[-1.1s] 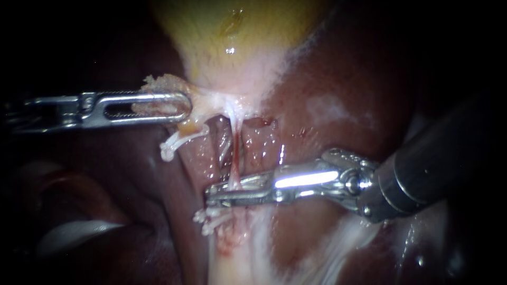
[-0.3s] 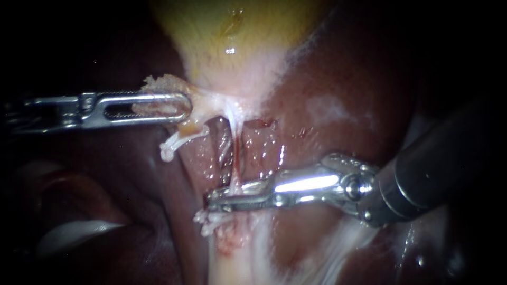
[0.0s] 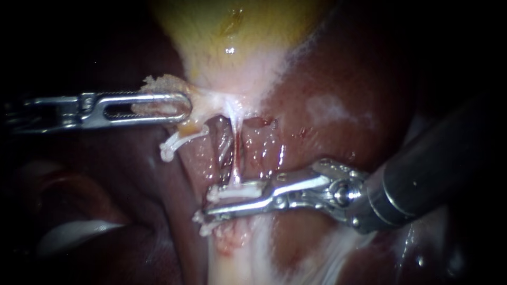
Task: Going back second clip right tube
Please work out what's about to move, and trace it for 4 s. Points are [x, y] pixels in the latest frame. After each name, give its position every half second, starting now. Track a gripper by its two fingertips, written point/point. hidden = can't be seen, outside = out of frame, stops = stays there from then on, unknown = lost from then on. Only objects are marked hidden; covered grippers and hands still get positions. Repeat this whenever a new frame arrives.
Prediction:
white surgical clip: [235, 192] [239, 186] [244, 183] [243, 183] [242, 184] [242, 184] [243, 184] [247, 184] [251, 184]
gallbladder with clipped duct stump: [233, 50] [233, 49] [233, 49] [233, 49] [233, 49] [233, 49] [235, 50] [239, 51] [243, 52]
left gripper: [192, 107]/[188, 101] [192, 107]/[188, 102] [192, 108]/[188, 102] [192, 108]/[188, 102] [191, 108]/[187, 103] [191, 108]/[187, 103] [197, 110]/[193, 105] [213, 115]/[210, 109] [230, 120]/[226, 114]
right gripper: [209, 191]/[199, 215] [213, 179]/[205, 208] [219, 169]/[217, 199] [226, 164]/[223, 196] [264, 155]/[263, 197] [294, 145]/[297, 195] [309, 138]/[312, 189] [310, 140]/[313, 190] [311, 142]/[315, 192]

